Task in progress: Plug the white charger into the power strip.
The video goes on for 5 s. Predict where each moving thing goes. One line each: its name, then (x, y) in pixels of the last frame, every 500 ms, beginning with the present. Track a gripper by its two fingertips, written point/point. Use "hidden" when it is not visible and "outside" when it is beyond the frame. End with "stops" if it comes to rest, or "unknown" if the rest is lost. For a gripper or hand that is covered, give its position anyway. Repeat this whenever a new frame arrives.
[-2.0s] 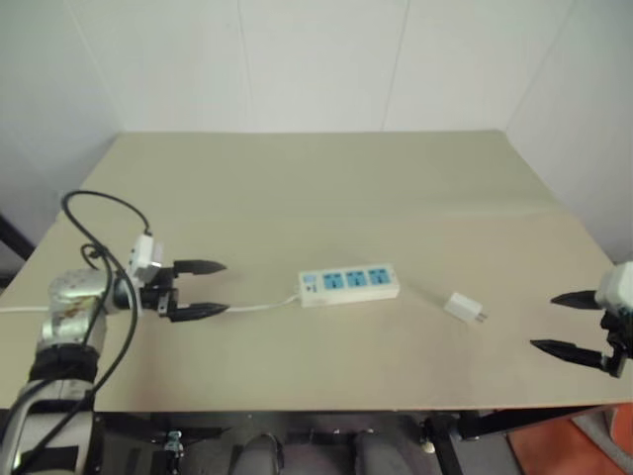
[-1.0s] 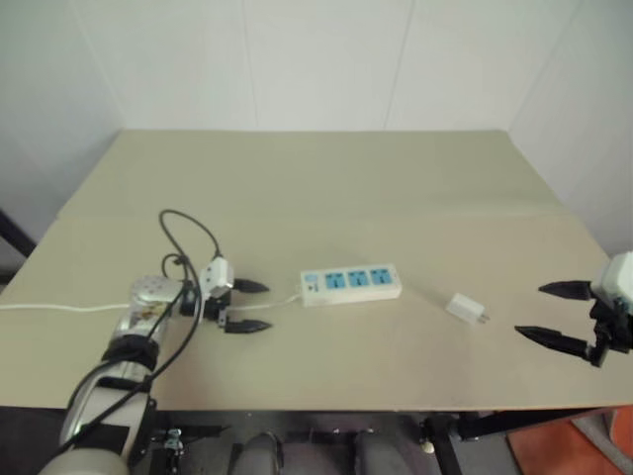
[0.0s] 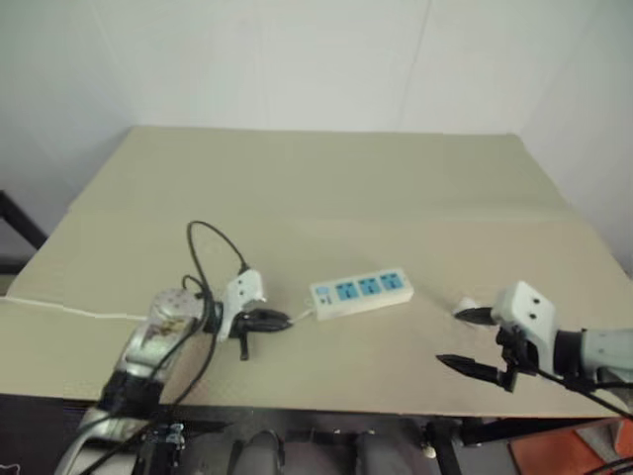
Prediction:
white power strip with blue sockets: (362, 294) (362, 296) (362, 296) (362, 296) (362, 295) (360, 293) (362, 304) (364, 318) stops
left gripper: (291, 318)/(294, 325) (292, 305)/(298, 329) (293, 280)/(303, 320) (307, 284)/(316, 322) (318, 284)/(328, 320) (324, 284)/(336, 315) (325, 291)/(334, 323) (325, 299)/(331, 334) stops
right gripper: (453, 316)/(435, 356) (448, 312)/(430, 352) (451, 311)/(432, 351) (458, 312)/(437, 351) (462, 311)/(439, 348) (461, 307)/(437, 343) (460, 301)/(440, 328) (458, 293)/(443, 310) (464, 302)/(450, 321) (461, 301)/(443, 321) (461, 300)/(448, 313)

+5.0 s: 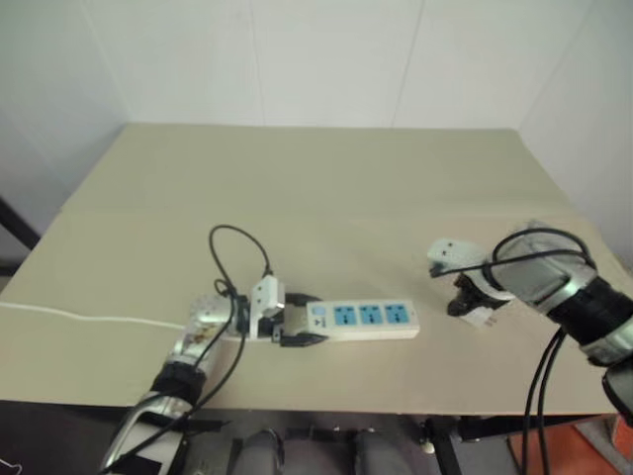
white power strip with blue sockets: (363, 320) (358, 325) (355, 326) (353, 326) (352, 326) (351, 327) (351, 328) stops
white charger: (475, 313) (388, 267) (348, 286) (341, 300) (339, 303) (336, 307) (333, 309) (331, 311) stops
left gripper: (323, 301)/(328, 337) (319, 304)/(323, 340) (315, 306)/(320, 342) (314, 305)/(318, 342) (313, 306)/(318, 343) (313, 307)/(318, 344) (311, 308)/(316, 345) (311, 310)/(315, 347) (311, 310)/(317, 347) (312, 304)/(316, 345) (294, 298)/(293, 343)
right gripper: (461, 300)/(448, 313) (375, 251)/(368, 262) (338, 267)/(334, 282) (329, 284)/(328, 300) (326, 288)/(325, 303) (323, 293)/(322, 309) (320, 295)/(319, 311) (318, 296)/(316, 312) (321, 290)/(318, 330) (327, 289)/(324, 327) (361, 291)/(360, 331)

